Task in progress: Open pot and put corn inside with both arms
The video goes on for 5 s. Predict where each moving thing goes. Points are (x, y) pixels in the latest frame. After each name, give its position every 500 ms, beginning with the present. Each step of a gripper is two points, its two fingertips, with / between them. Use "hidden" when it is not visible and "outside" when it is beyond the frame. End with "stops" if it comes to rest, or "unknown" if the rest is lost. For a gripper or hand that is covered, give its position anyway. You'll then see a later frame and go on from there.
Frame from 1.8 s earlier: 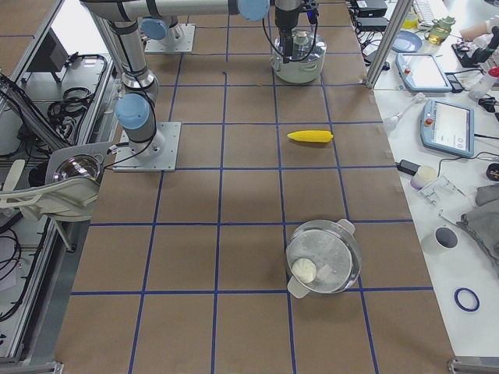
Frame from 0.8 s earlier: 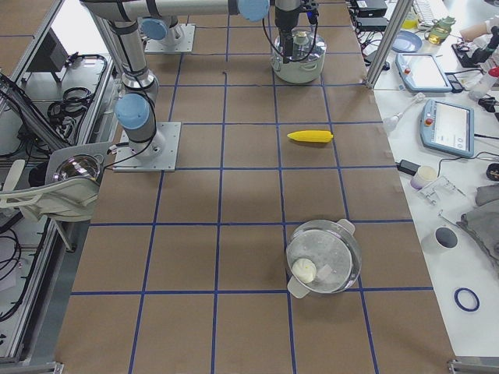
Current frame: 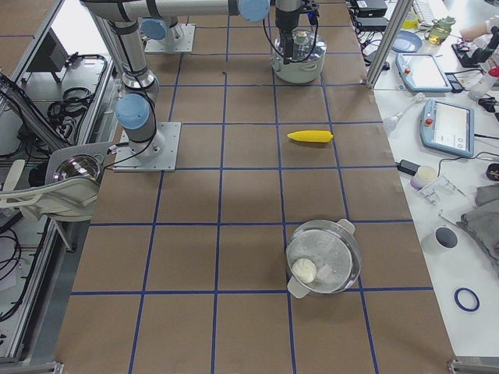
glass pot lid: (299, 44) (299, 44) (299, 44) (299, 44) (299, 44) (299, 44) hidden hidden hidden hidden (304, 23)
robot's left gripper: outside outside outside outside outside/(279, 2) (297, 3)/(301, 13) (302, 21)/(307, 32) (301, 30)/(306, 41) (301, 34)/(305, 42) (304, 32)/(306, 38) (306, 15)/(309, 20)
robot's right gripper: (283, 48)/(286, 64) (282, 50)/(285, 65) (282, 50)/(285, 66) (283, 50)/(286, 66) (284, 51)/(287, 67) (287, 55)/(289, 71) (294, 67)/(295, 84) (306, 76)/(306, 93) (312, 92)/(313, 108) (317, 116)/(318, 132) (318, 132)/(319, 147)

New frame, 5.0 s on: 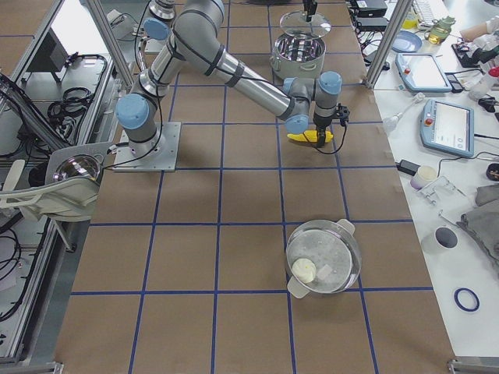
yellow corn cob: (310, 136) (312, 132) (311, 117) (305, 75) (300, 35) (300, 35) (300, 36) (300, 39) (301, 46) (301, 52) (302, 56)
glass pot lid: (305, 24) (298, 14) (291, 10) (280, 18) (271, 26) stops
robot's left gripper: (307, 17)/(309, 22) (302, 5)/(303, 9) (295, 0)/(295, 5) (285, 8)/(285, 13) (276, 17)/(275, 22) (274, 19)/(273, 24) (274, 19)/(274, 24) (276, 12)/(275, 22) outside/(279, 4) outside outside
robot's right gripper: (318, 131)/(319, 147) (318, 135)/(318, 145) (322, 118)/(322, 124) (320, 68)/(321, 73) (307, 37)/(308, 42) (309, 31)/(309, 36) (306, 37)/(307, 42) (307, 36)/(308, 43) (305, 30)/(307, 43) (313, 30)/(316, 43) (297, 45)/(300, 61)

